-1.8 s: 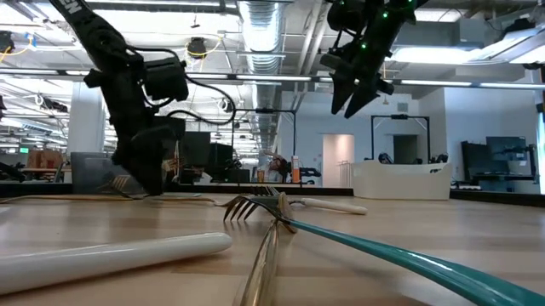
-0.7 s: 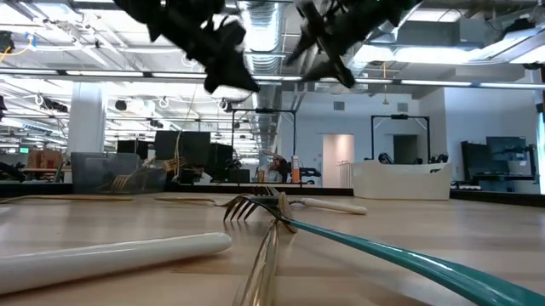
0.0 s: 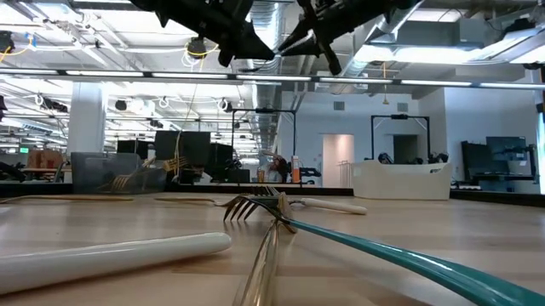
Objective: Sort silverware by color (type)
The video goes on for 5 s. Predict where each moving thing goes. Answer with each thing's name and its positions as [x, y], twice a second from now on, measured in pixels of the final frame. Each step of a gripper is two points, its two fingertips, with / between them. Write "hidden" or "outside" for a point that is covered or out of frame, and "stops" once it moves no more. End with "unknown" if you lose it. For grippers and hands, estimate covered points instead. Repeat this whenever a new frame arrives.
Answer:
small blue-handled utensil: [267, 65] [347, 119] [383, 138] hidden hidden hidden hidden hidden hidden hidden hidden
white-handled fork: [317, 204] [317, 204] [317, 204] [317, 204] [317, 204] [317, 204] [328, 203] [348, 202] [367, 201] [375, 204] [375, 209]
robot's left gripper: [273, 55]/[273, 55] [259, 80]/[261, 77] [251, 89]/[255, 86] [246, 95]/[250, 91] [244, 97]/[248, 92] [235, 96]/[239, 89] [217, 91]/[223, 84] [213, 82]/[218, 74] [180, 51]/[184, 43] [172, 49]/[176, 41] [169, 51]/[174, 43]
robot's right gripper: [280, 51]/[284, 58] [340, 105]/[341, 105] [402, 124]/[405, 122] [392, 133]/[404, 127] [331, 112]/[335, 117] [320, 167]/[315, 169] [312, 205]/[318, 206] [318, 199]/[319, 199] [348, 162]/[353, 162] [371, 195]/[367, 193] [377, 205]/[377, 204]

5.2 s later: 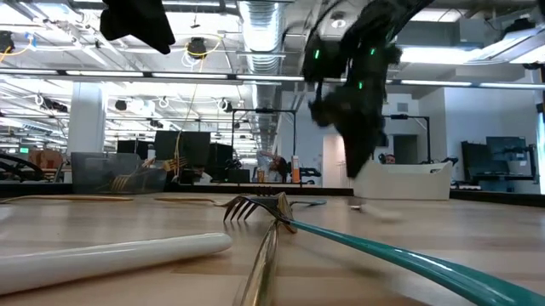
white-handled fork: [375, 211] [353, 215] [348, 216] [348, 216] [346, 215] [327, 211] [281, 208] [272, 207] [272, 207] [272, 207] hidden
robot's left gripper: [169, 51]/[173, 44] [182, 35]/[182, 24] [258, 60]/[259, 37] [346, 156]/[362, 140] [361, 215]/[382, 215] [342, 222]/[344, 222] [246, 61]/[246, 61] [264, 92]/[271, 85] [266, 212]/[278, 207] [261, 224]/[264, 224] [219, 127]/[221, 125]
robot's right gripper: [357, 180]/[357, 180] [346, 116]/[350, 122] [395, 103]/[419, 118] [439, 113]/[463, 123] [491, 60]/[512, 72] [475, 54]/[495, 65] [444, 57]/[462, 69] [413, 61]/[428, 73] [430, 60]/[445, 72] [430, 63]/[446, 75] [413, 66]/[428, 77]

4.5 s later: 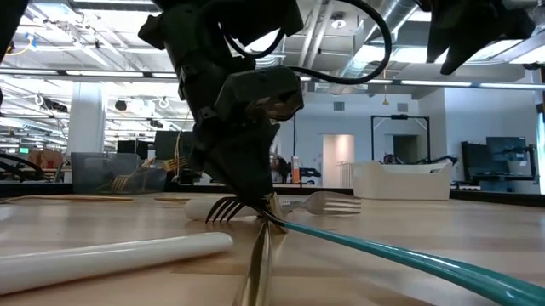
white-handled utensil: [95, 261] [95, 261] [95, 261] [95, 261] [95, 261] [93, 257] [90, 252] [86, 246] [84, 236] [83, 230] hidden
robot's left gripper: [261, 224]/[264, 224] [219, 127]/[221, 125] outside outside outside [59, 19]/outside outside outside [0, 200]/outside [76, 238]/[75, 243] [57, 228]/[57, 229]
robot's right gripper: [430, 63]/[446, 75] [413, 66]/[428, 77] [367, 56]/[380, 70] [334, 31]/[344, 52] [339, 57]/[351, 80] [350, 64]/[356, 87] [367, 107]/[368, 116] [372, 105]/[371, 114] [369, 102]/[368, 113] [378, 106]/[377, 116] [381, 108]/[379, 117]

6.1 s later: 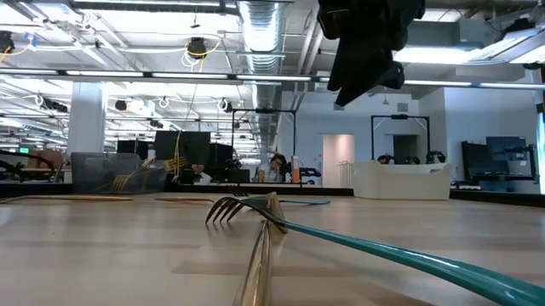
gold fork: hidden hidden hidden hidden hidden hidden hidden hidden [487, 158] [383, 117] [308, 69]
robot's left gripper: outside outside [128, 49]/[113, 31] [147, 91]/[128, 82] [119, 111]/[102, 103] [109, 88]/[94, 78] [101, 88]/[89, 81] [105, 90]/[94, 83] [75, 93]/[58, 87] [103, 78]/[93, 70] [167, 25]/[167, 15]
robot's right gripper: [332, 89]/[341, 104] [322, 56]/[331, 76] [339, 62]/[358, 86] outside outside outside outside outside [543, 171]/[539, 171] [352, 118]/[352, 118] [243, 40]/[244, 41]

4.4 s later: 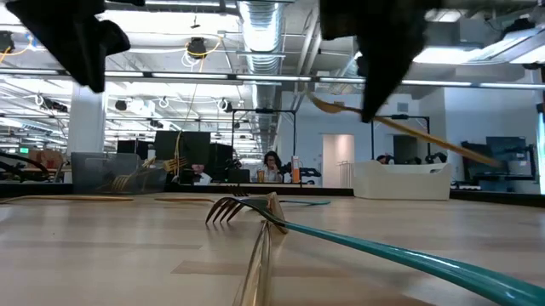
gold fork: [399, 127] [323, 79] [248, 31] [207, 55] [175, 98] [143, 140] [138, 171] [139, 176] stops
robot's left gripper: [97, 89]/[85, 83] [160, 27]/[160, 16] [219, 19]/[221, 10] [245, 33]/[247, 27] [192, 93]/[193, 93] [143, 127]/[145, 127] [148, 131]/[151, 131] [151, 131]/[152, 130] [68, 175]/[69, 174] [46, 205]/[48, 206] [46, 207]/[46, 207]
robot's right gripper: [372, 120]/[372, 121] [251, 58]/[252, 59] outside outside/[240, 1] [256, 51]/[260, 61] [256, 55]/[260, 66] [254, 53]/[258, 64] [267, 85]/[274, 97] [257, 76]/[266, 89] [251, 63]/[260, 79] [257, 67]/[268, 83]

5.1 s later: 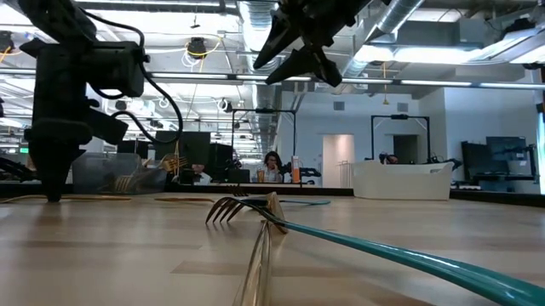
gold fork: [60, 198] [118, 133] [156, 95] [142, 135] [136, 153] [136, 164] [135, 178] stops
robot's left gripper: [50, 204]/[51, 204] [127, 135]/[127, 134] [164, 94]/[164, 94] [147, 125]/[147, 125] [145, 137]/[146, 137] [141, 142]/[144, 142] [163, 138]/[173, 133] [208, 102]/[212, 95] [214, 138]/[213, 132] [204, 188]/[200, 186] [197, 206]/[195, 206]
robot's right gripper: [257, 67]/[269, 83] [255, 64]/[268, 81] [240, 42]/[251, 61] [240, 44]/[251, 62] [256, 74]/[267, 87] [263, 85]/[273, 97] [272, 95]/[282, 105] [270, 89]/[281, 101] [274, 76]/[285, 91] [278, 69]/[290, 86] [278, 68]/[291, 84]

